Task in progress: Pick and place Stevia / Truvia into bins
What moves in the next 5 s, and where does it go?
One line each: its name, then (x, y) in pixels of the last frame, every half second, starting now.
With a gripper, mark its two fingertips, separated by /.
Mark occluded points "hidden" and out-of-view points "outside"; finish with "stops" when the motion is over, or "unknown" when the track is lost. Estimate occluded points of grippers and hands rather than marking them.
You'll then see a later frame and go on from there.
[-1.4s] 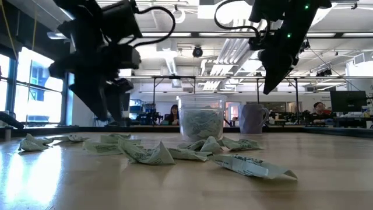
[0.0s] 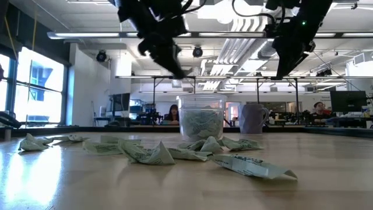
green sweetener packet: (182, 73) (189, 88) (197, 103) (202, 112) stops
green sweetener packet: (75, 138) (75, 138) (75, 138) (75, 138) (75, 138) (68, 135) (72, 137) (136, 108) (184, 79) (199, 84) (200, 95)
robot's left gripper: (184, 78)/(184, 78) (198, 102)/(197, 102) (135, 82)/(132, 79) (75, 123)/(85, 122) (76, 133)/(92, 133) (65, 143)/(81, 144) (67, 146)/(73, 146) (141, 110)/(141, 110) (189, 81)/(189, 81) (205, 88)/(204, 88) (159, 88)/(157, 86)
robot's right gripper: (279, 80)/(283, 77) (281, 80)/(286, 78) (278, 78)/(284, 76) (276, 84)/(282, 82) (276, 84)/(282, 81) (275, 83)/(281, 80) (275, 85)/(281, 82) (268, 85)/(274, 82) (265, 83)/(270, 80) stops

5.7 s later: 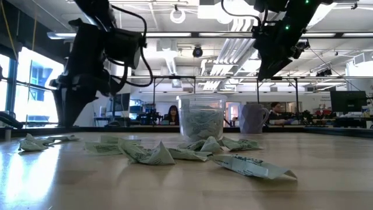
green sweetener packet: (63, 139) (63, 138) (97, 130) (181, 69) (197, 94) (202, 106) stops
green sweetener packet: (40, 141) (40, 141) (40, 141) (40, 141) (40, 141) (40, 141) (40, 141) (40, 141) (55, 139) (133, 94) (180, 94)
robot's left gripper: (63, 126)/(70, 128) (54, 141)/(61, 144) (97, 132)/(97, 133) (187, 74)/(187, 73) (201, 92)/(200, 91) (162, 94)/(160, 90) (71, 107)/(55, 104) (57, 133)/(28, 133) (49, 146)/(41, 147) (136, 103)/(136, 103) (203, 81)/(203, 81)

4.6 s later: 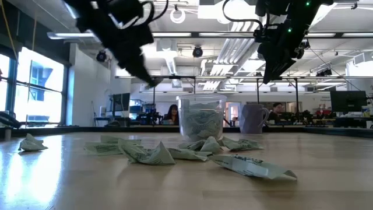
green sweetener packet: (152, 83) (187, 96) (201, 102) stops
green sweetener packet: (33, 143) (33, 143) (33, 143) (33, 143) (33, 143) (33, 143) (33, 143) (33, 143) (39, 143) (46, 143) (53, 142)
robot's left gripper: (156, 86)/(156, 86) (206, 88)/(206, 88) (201, 104)/(200, 103) (201, 90)/(200, 88) (159, 54)/(157, 50) (88, 51)/(85, 48) (52, 81)/(47, 79) (66, 125)/(43, 130) (42, 140)/(11, 142) (20, 145)/outside (39, 153)/(32, 155)
robot's right gripper: (265, 84)/(271, 82) (265, 84)/(270, 82) (264, 83)/(270, 81) (264, 83)/(270, 81) (265, 84)/(271, 82) (244, 70)/(251, 74) (252, 65)/(257, 71) (265, 73)/(268, 77) (261, 91)/(264, 93) stops

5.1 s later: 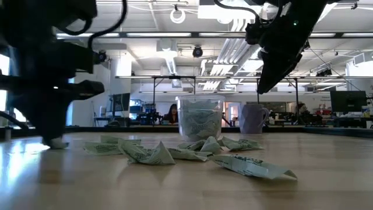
green sweetener packet: (55, 142) (152, 89) (198, 77) (201, 95) (202, 103) (202, 103) (202, 103) (202, 103) (202, 103) (203, 105) (203, 106)
green sweetener packet: (120, 141) (120, 141) (120, 141) (120, 141) (120, 141) (120, 141) (120, 141) (145, 113) (188, 94) (200, 99) (201, 104)
robot's left gripper: (58, 150)/(58, 150) (158, 92)/(158, 92) (203, 77)/(203, 77) (204, 91)/(205, 89) (152, 92)/(149, 89) (127, 123)/(114, 122) (127, 152)/(117, 156) (148, 118)/(148, 118) (201, 81)/(201, 81) (205, 112)/(205, 112) (191, 85)/(192, 83)
robot's right gripper: (259, 93)/(263, 94) (257, 78)/(262, 78) (261, 78)/(266, 79) (261, 79)/(266, 79) (260, 79)/(265, 79) (262, 80)/(266, 80) (263, 81)/(267, 82) (255, 75)/(261, 75) (252, 78)/(258, 77) (255, 76)/(260, 75) (257, 77)/(262, 75)

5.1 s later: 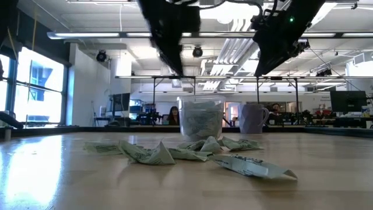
green sweetener packet: (108, 148) (108, 148) (109, 148) (114, 139) (130, 105) (203, 70) (203, 101) (199, 103) stops
robot's left gripper: (184, 79)/(184, 75) (143, 98)/(146, 95) (116, 141)/(124, 142) (117, 155)/(121, 160) (121, 131)/(121, 131) (212, 66)/(212, 66) (208, 106)/(209, 106) (207, 94)/(208, 93) (194, 71)/(195, 68) (185, 60)/(188, 57) (171, 69)/(183, 61)
robot's right gripper: (257, 77)/(262, 75) (264, 70)/(268, 74) (284, 62)/(288, 72) (284, 62)/(288, 70) (268, 57)/(274, 63) (260, 52)/(267, 58) (267, 54)/(273, 59) (268, 59)/(274, 63) (270, 61)/(276, 64) (284, 65)/(287, 71) (306, 55)/(308, 68)

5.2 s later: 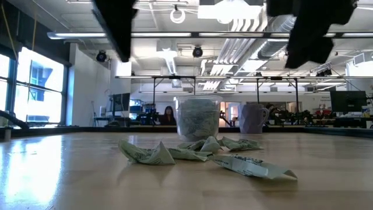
green sweetener packet: (241, 144) (241, 144) (241, 144) (240, 144) (241, 107) (209, 89) (198, 98) (197, 101) hidden hidden hidden
green sweetener packet: (193, 146) (193, 146) (193, 146) (193, 146) (198, 146) (198, 146) (198, 146) (198, 146) (199, 146) (200, 146) (202, 146)
robot's left gripper: (132, 65)/(135, 61) (92, 79)/(98, 76) (113, 76)/(121, 71) (116, 69)/(124, 63) (106, 69)/(114, 64) stops
robot's right gripper: (288, 55)/(287, 70) (259, 112)/(251, 113) (257, 135)/(242, 135) (244, 153)/(236, 152) (232, 113)/(232, 113) (199, 81)/(199, 81) (189, 106)/(190, 106) (187, 83)/(188, 86) (224, 86)/(208, 87) (193, 123)/(183, 122) (196, 149)/(185, 145)

